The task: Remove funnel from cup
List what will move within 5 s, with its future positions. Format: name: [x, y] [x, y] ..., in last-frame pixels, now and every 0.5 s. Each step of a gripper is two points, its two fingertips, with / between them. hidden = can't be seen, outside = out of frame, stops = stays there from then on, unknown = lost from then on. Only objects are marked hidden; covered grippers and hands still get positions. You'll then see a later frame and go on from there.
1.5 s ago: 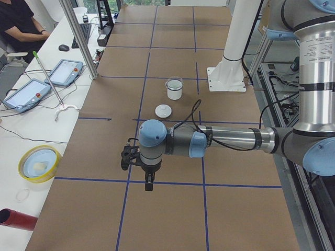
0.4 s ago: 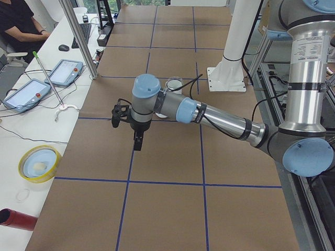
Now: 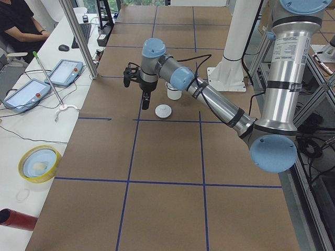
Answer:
clear funnel: [174, 84] [174, 84] [174, 84] [174, 84] [175, 84] [175, 83] [175, 82] [163, 70] [152, 65] [143, 77] [134, 88]
robot's left gripper: [144, 109]/[146, 95] [153, 87]/[153, 76] [165, 77]/[165, 69] [177, 79]/[176, 71] [177, 82]/[176, 75] [176, 81]/[176, 77] [175, 76]/[174, 76] [166, 63]/[166, 62] [145, 54]/[145, 54] [124, 66]/[124, 65] [120, 84]/[120, 83]

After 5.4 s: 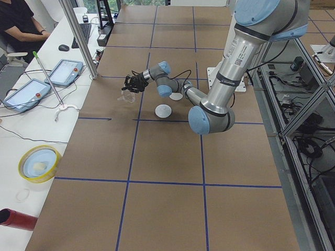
robot's left gripper: [123, 90]/[123, 90] [122, 91]/[121, 91] [120, 93]/[120, 92] [122, 95]/[119, 90] [124, 97]/[118, 85] [129, 96]/[125, 84] [143, 104]/[140, 91] [154, 109]/[153, 97] [155, 111]/[155, 100] [157, 111]/[157, 101] [161, 112]/[161, 102]

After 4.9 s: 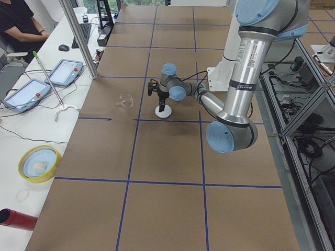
white round lid: [163, 111] [163, 111] [163, 111] [163, 111] [165, 104] [168, 95] [170, 86] [174, 84] [177, 82] stops
robot's left gripper: [160, 112]/[161, 102] [163, 112]/[163, 103] [163, 111]/[163, 105] [163, 111]/[163, 106] [163, 109]/[163, 105] [163, 99]/[163, 95] [171, 84]/[170, 81] [179, 79]/[178, 76] [179, 80]/[178, 77] [178, 81]/[177, 78] [176, 82]/[175, 79]

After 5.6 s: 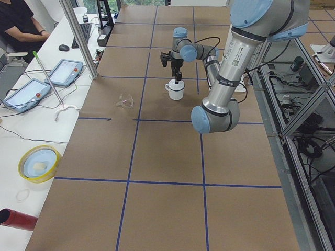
robot's left gripper: [177, 84]/[174, 77] [176, 82]/[173, 74] [158, 78]/[158, 69] [132, 88]/[136, 78] [113, 117]/[120, 105] [125, 158]/[131, 142] [140, 178]/[145, 160] [152, 185]/[154, 166] stops

